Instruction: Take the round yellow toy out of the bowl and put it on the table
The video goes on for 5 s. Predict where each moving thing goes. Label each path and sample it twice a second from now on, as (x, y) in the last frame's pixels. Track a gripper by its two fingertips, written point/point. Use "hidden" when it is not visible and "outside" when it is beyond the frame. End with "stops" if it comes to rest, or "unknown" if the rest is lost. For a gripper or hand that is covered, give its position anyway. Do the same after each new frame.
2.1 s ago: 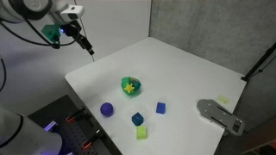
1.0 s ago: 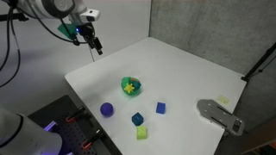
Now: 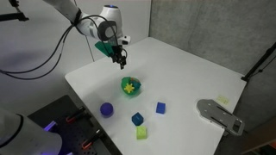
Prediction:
yellow spiky toy: (129, 88) (129, 88) (129, 88) (129, 88) (129, 88) (129, 88) (129, 88) (129, 83) (134, 78) (144, 78) (153, 88)
gripper: (122, 69)/(115, 63) (127, 80)/(120, 74) (132, 83)/(125, 77) (133, 84)/(125, 78) (134, 86)/(126, 81) (133, 89)/(124, 85) (131, 91)/(126, 88) (131, 85)/(127, 84) (134, 76)/(130, 74) (146, 79)/(142, 77) (153, 90)/(150, 87)

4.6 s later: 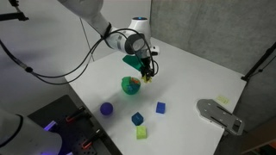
yellow spiky toy: (147, 79) (155, 90) (162, 101) (165, 105) (164, 105) (166, 104) (166, 104) (166, 105) (170, 103) (174, 101) (174, 101)
gripper: (148, 81)/(144, 78) (155, 92)/(151, 90) (163, 102)/(160, 99) (167, 106)/(164, 103) (164, 106)/(161, 104) (167, 106)/(164, 103) (167, 104)/(164, 101) (167, 106)/(164, 104) (167, 104)/(160, 99) (161, 83)/(152, 79) (146, 67)/(137, 61)

